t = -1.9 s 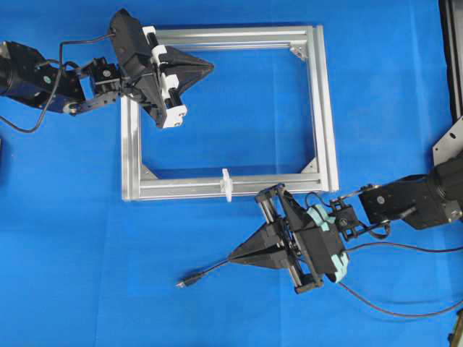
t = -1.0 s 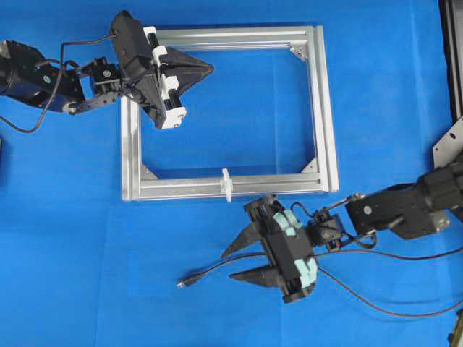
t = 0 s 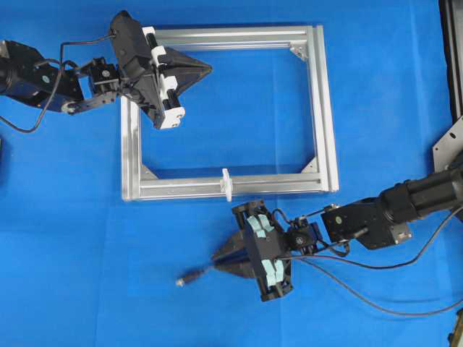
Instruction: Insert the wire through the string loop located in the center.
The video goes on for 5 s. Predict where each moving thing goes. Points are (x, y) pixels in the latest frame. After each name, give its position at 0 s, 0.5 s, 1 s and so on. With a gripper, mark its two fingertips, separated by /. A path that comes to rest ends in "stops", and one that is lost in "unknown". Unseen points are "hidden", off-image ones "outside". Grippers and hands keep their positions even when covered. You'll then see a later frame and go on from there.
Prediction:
black wire with USB plug: (323, 272) (325, 270) (327, 269) (327, 268) (327, 268) (327, 268) (330, 267) (348, 256) (361, 242) (366, 221) (359, 200)
robot's left gripper: (207, 73)/(208, 76) (207, 73)/(208, 76) (207, 73)/(208, 76) (207, 73)/(208, 76) (207, 73)/(208, 76) (207, 73)/(208, 76) (207, 73)/(208, 76) (208, 75)/(209, 78) (208, 77)/(209, 80) (209, 79)/(210, 82) (210, 83)/(211, 86)
robot's right gripper: (217, 272)/(215, 265) (216, 268)/(216, 267) (222, 265)/(221, 263) (222, 264)/(222, 263) (222, 264)/(222, 263) (222, 264)/(222, 263) (224, 264)/(224, 263) (249, 256)/(249, 254) (286, 242)/(285, 241) (280, 206)/(280, 205) (277, 183)/(277, 182)

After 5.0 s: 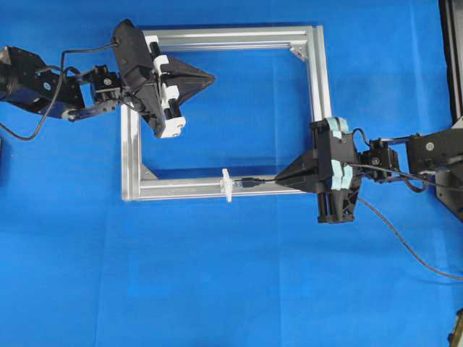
black wire with USB plug: (359, 200) (358, 200) (358, 200) (358, 200) (358, 200) (353, 201) (336, 207) (329, 209) stops
robot's left gripper: (210, 83)/(211, 86) (211, 82)/(212, 85) (211, 82)/(212, 85) (211, 82)/(212, 85) (211, 82)/(212, 85) (212, 82)/(213, 85) (214, 84)/(214, 87) (214, 84)/(215, 87) (214, 96)/(215, 99) (207, 162)/(207, 165) (205, 180)/(205, 183)
robot's right gripper: (278, 183)/(278, 182) (276, 183)/(276, 182) (276, 183)/(276, 182) (276, 183)/(276, 182) (276, 183)/(276, 182) (269, 184)/(269, 183) (241, 186)/(241, 184) (231, 187)/(231, 186) stops

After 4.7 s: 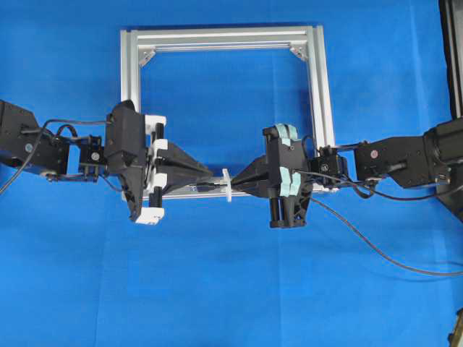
robot's left gripper: (205, 176)/(205, 179) (205, 180)/(205, 184) (207, 167)/(203, 216) (208, 171)/(206, 218) (210, 176)/(207, 222) (210, 176)/(208, 221) (210, 177)/(208, 220) (208, 195)/(208, 202) stops
robot's right gripper: (231, 187)/(231, 186) (231, 187)/(231, 186) (231, 188)/(231, 186) (231, 188)/(231, 186) (231, 188)/(231, 186) (232, 188)/(232, 186) (232, 187)/(232, 186) (232, 190)/(232, 189) (232, 191)/(232, 189) (231, 203)/(231, 169) (231, 210)/(231, 162)

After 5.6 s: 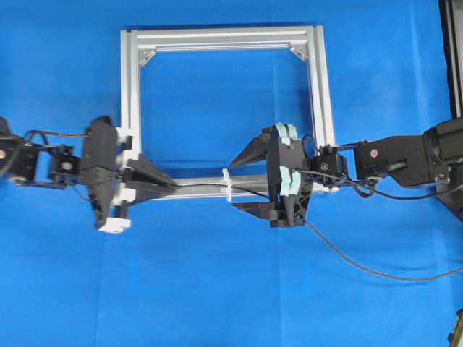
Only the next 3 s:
black wire with USB plug: (307, 224) (287, 233) (281, 233) (289, 236) stops
robot's left gripper: (167, 186)/(166, 193) (127, 180)/(126, 187) (115, 179)/(114, 187) (117, 163)/(112, 205) (118, 162)/(112, 208) (122, 162)/(115, 209) (120, 157)/(114, 205)
robot's right gripper: (231, 210)/(231, 162) (232, 211)/(232, 163) (233, 211)/(233, 163) (233, 211)/(233, 163) (237, 211)/(237, 162) (245, 208)/(245, 157) (255, 206)/(254, 154)

